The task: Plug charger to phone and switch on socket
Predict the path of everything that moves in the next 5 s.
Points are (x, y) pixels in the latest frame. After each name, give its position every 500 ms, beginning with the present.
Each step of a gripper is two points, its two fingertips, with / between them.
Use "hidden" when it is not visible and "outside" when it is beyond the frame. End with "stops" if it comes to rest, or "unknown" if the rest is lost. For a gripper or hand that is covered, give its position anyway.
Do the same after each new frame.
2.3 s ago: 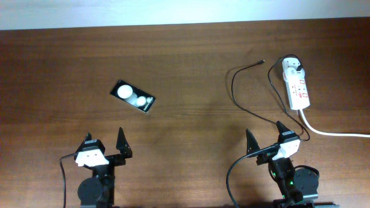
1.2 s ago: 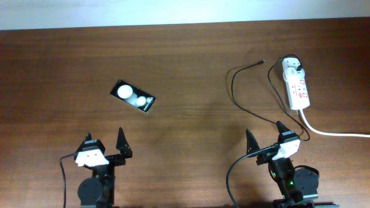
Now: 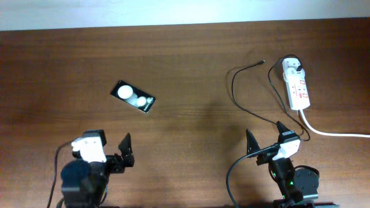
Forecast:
black smartphone: (133, 96) (133, 96) (133, 96) (133, 96) (133, 96) (134, 97) (134, 98) (134, 98) (130, 90) (131, 97) (152, 118)
robot's left gripper: (98, 137)/(128, 135) (124, 135)/(150, 136) (101, 123)/(129, 111) (101, 107)/(125, 89) (124, 101)/(141, 84) (128, 102)/(140, 89) (126, 98)/(142, 92) (126, 98)/(144, 91) (129, 96)/(145, 90) (90, 105)/(115, 96) (132, 132)/(149, 122)

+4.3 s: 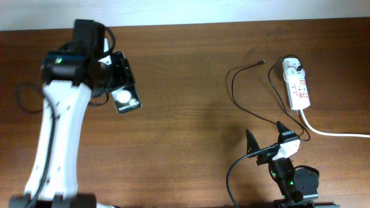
black smartphone: (122, 88) (144, 109) (165, 130) (173, 108) (175, 98) (173, 97) (172, 102) (176, 107) (177, 110) (172, 110) (169, 114)
robot's left gripper: (111, 86)/(132, 78) (103, 128)/(125, 119) (159, 133)/(171, 120) (167, 107)/(173, 91) (170, 104)/(174, 87) (169, 104)/(174, 86) (137, 109)/(146, 96) (130, 143)/(129, 126) (168, 115)/(164, 96) (169, 107)/(168, 102) (168, 110)/(168, 109)
robot's right gripper: (248, 130)/(276, 122) (248, 130)/(276, 122) (248, 130)/(276, 122) (225, 157)/(233, 149) (181, 124)/(199, 110) (176, 101)/(178, 100) (175, 97)/(175, 97) (186, 109)/(187, 110) (184, 112)/(184, 112) (177, 112)/(177, 112) (176, 116)/(184, 132)

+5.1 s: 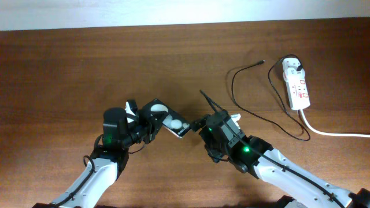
black smartphone: (168, 118) (178, 123) (183, 122) (184, 110) (184, 104) (184, 104) (184, 104) (184, 104) (185, 103) (173, 95) (171, 94)
black charger cable: (271, 101) (271, 101) (271, 101) (271, 101) (271, 101) (271, 102) (269, 110) (269, 112) (265, 115) (248, 126) (244, 126)
robot's left gripper: (166, 114)/(166, 113) (176, 107)/(176, 107) (182, 123)/(182, 122) (186, 105)/(186, 105) (184, 100)/(184, 100) (184, 100)/(184, 99) (184, 99)/(184, 99) (184, 100)/(184, 99) (185, 99)/(185, 98) (173, 90)/(173, 90) (173, 90)/(173, 90)
robot's right gripper: (191, 123)/(204, 145) (246, 136)/(270, 152) (298, 124)/(298, 124) (286, 114)/(287, 115) (252, 52)/(266, 61) (244, 66)/(253, 72) (224, 90)/(243, 92) (226, 88)/(232, 89) (246, 91)/(246, 91) (193, 140)/(193, 140) (186, 137)/(187, 137)

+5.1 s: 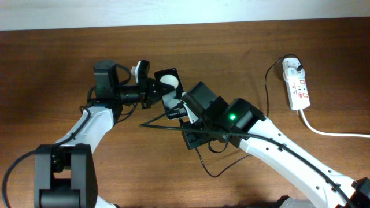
black smartphone: (171, 94) (171, 94) (171, 94) (171, 93) (170, 94) (171, 95) (173, 94) (190, 101) (201, 100) (197, 100) (196, 103)
black charger cable: (244, 125) (244, 125) (244, 125) (244, 125) (242, 125) (240, 125) (242, 126) (250, 128) (252, 128) (249, 128) (248, 129)
robot's left gripper: (173, 90)/(173, 90) (173, 90)/(173, 90) (173, 90)/(173, 89) (173, 90)/(173, 90) (172, 90)/(172, 89) (174, 91)/(174, 91) (172, 89)/(172, 89) (189, 91)/(189, 90) (210, 82)/(210, 82) (197, 95)/(199, 94) (189, 99)/(203, 95)
robot's right gripper: (187, 137)/(187, 136) (189, 138)/(189, 138) (188, 137)/(188, 137) (187, 137)/(187, 137) (183, 134)/(183, 134) (177, 133)/(185, 131) (178, 130)/(179, 130) (220, 130)/(243, 130) (284, 152)/(321, 153) stops

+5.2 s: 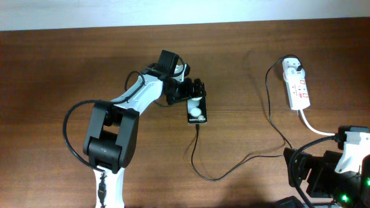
robot's left gripper: (185, 99)/(204, 94) (110, 95)/(140, 87) (54, 206)/(95, 195) outside outside outside outside outside (74, 145)/(104, 134) (93, 134)/(122, 131) (92, 134)/(122, 130)
robot's right gripper: (286, 151)/(324, 153) (271, 130)/(307, 135) (313, 101)/(314, 102) (306, 79)/(306, 79) (302, 79)/(302, 79) (301, 80)/(302, 80) (299, 88)/(299, 88) outside (336, 97)/(343, 90) (342, 152)/(350, 143) (342, 157)/(351, 147)

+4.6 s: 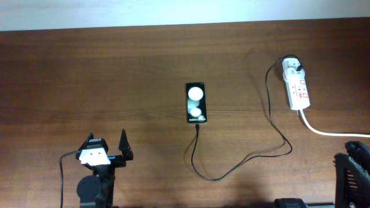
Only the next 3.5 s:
robot's right gripper: (341, 153)/(350, 143) (345, 165)/(354, 155) (333, 180)/outside (308, 137)/(342, 128) (271, 121)/(297, 124) (266, 123)/(296, 125) stops

